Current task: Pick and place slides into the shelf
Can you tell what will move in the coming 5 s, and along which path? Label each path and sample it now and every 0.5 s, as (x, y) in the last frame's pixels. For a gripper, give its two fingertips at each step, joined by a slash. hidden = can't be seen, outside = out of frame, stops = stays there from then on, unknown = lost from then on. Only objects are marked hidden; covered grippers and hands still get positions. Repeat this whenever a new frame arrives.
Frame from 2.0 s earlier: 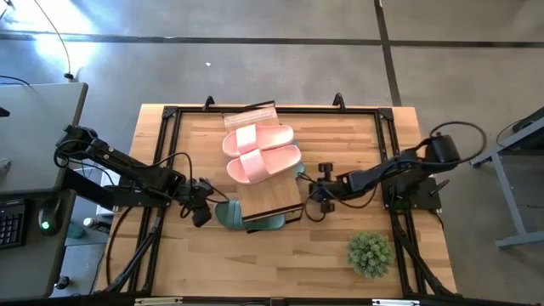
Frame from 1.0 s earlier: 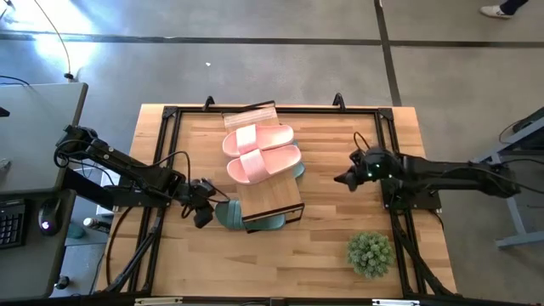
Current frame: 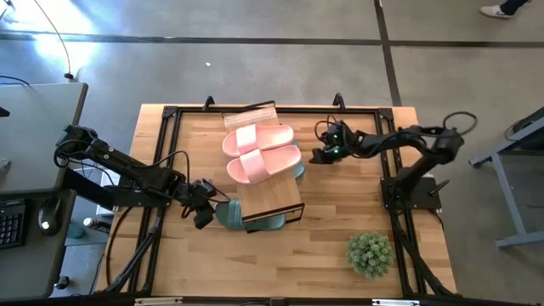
robot's left gripper: (215, 213)/(215, 213) (215, 212)/(215, 212) (216, 211)/(216, 211) (207, 212)/(207, 212) (197, 218)/(197, 218) (211, 230)/(211, 230) (211, 228)/(211, 228) (220, 225)/(220, 225) (225, 225)/(225, 225) stops
robot's right gripper: (309, 162)/(309, 162) (304, 164)/(304, 164) (302, 174)/(302, 174) (302, 175)/(302, 175) (302, 174)/(302, 174) (302, 174)/(302, 174) (302, 174)/(302, 174) (302, 175)/(302, 175) (302, 174)/(302, 174) (308, 164)/(308, 164) (333, 177)/(333, 177)

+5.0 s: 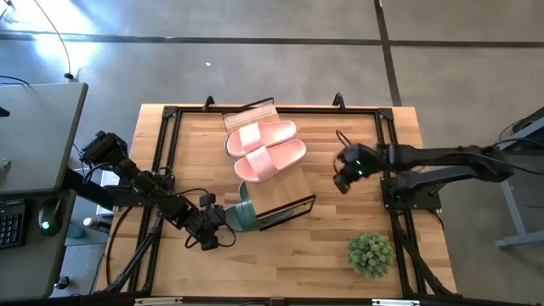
teal slide: (258, 213) (258, 213) (258, 213) (259, 213) (264, 212) (271, 212) (277, 212) stops
robot's left gripper: (225, 224)/(225, 224) (225, 224)/(225, 224) (225, 224)/(225, 224) (228, 225)/(228, 225) (231, 224)/(231, 224) (239, 222)/(239, 222) (243, 221)/(243, 221) stops
robot's right gripper: (333, 177)/(333, 177) (327, 195)/(327, 195) (313, 203)/(313, 203) (312, 206)/(312, 206) (312, 206)/(312, 206) (312, 206)/(312, 206) (312, 206)/(312, 206) (321, 208)/(321, 208) (314, 223)/(314, 223) (305, 222)/(305, 222) (304, 212)/(304, 212)

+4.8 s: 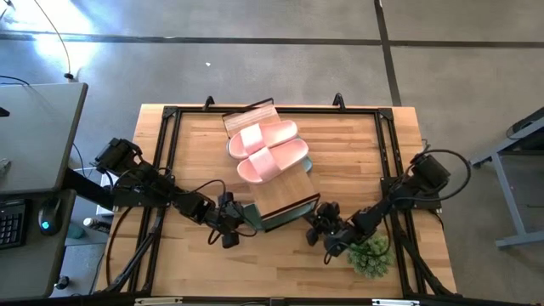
robot's left gripper: (245, 222)/(245, 222) (246, 226)/(246, 226) (246, 226)/(246, 226) (246, 226)/(246, 226) (246, 226)/(246, 226) (246, 226)/(246, 226) (247, 226)/(247, 226) (250, 228)/(250, 228) (255, 225)/(255, 225) (260, 233)/(260, 233) (267, 238)/(267, 238)
robot's right gripper: (304, 216)/(304, 216) (305, 209)/(305, 209) (308, 217)/(308, 217) (323, 210)/(324, 208) (318, 205)/(322, 199) (316, 200)/(318, 198) stops

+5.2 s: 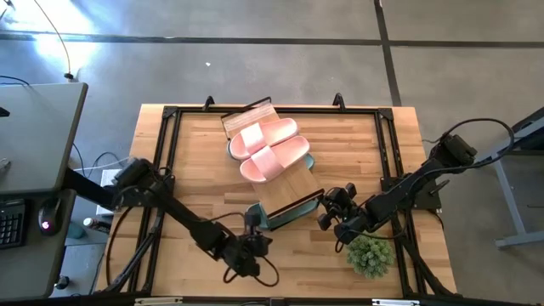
teal slide: (282, 210) (282, 210) (282, 210) (282, 210) (283, 209) (286, 209) (290, 210) stops
robot's left gripper: (271, 241)/(271, 241) (257, 235)/(257, 235) (239, 228)/(239, 228) (244, 226)/(244, 226) (248, 221)/(248, 221) (260, 225)/(260, 225) stops
robot's right gripper: (318, 197)/(318, 197) (318, 197)/(318, 197) (318, 197)/(318, 197) (318, 198)/(318, 198) (318, 198)/(318, 198) (318, 198)/(318, 198) (325, 196)/(325, 196) (329, 196)/(329, 196) (330, 203)/(334, 200) (348, 211)/(348, 211) (332, 215)/(332, 215)

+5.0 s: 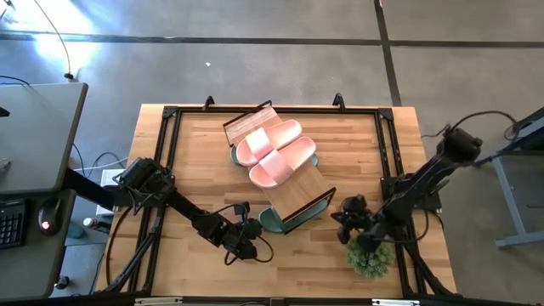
robot's right gripper: (332, 215)/(332, 215) (322, 214)/(322, 214) (320, 207)/(320, 207) (320, 203)/(320, 203) (336, 203)/(336, 203) (338, 192)/(338, 192) (334, 192)/(334, 192) stops

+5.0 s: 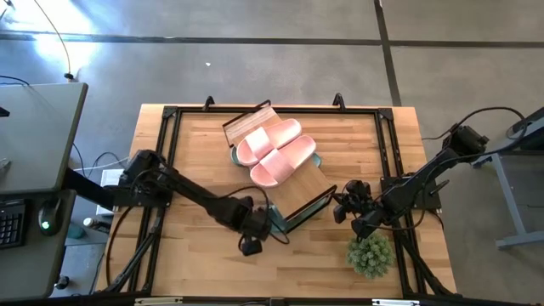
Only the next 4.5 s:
robot's left gripper: (256, 229)/(256, 229) (266, 231)/(266, 231) (273, 231)/(273, 231) (269, 228)/(269, 228) (258, 220)/(258, 220) (245, 206)/(245, 206) (241, 200)/(241, 200) (243, 195)/(243, 195) stops
robot's right gripper: (332, 196)/(332, 196) (331, 197)/(331, 197) (331, 197)/(331, 197) (332, 198)/(332, 198) (331, 198)/(331, 198) (342, 191)/(342, 191) (353, 175)/(353, 175) (340, 157)/(340, 157) (328, 156)/(328, 156) (323, 158)/(323, 158)

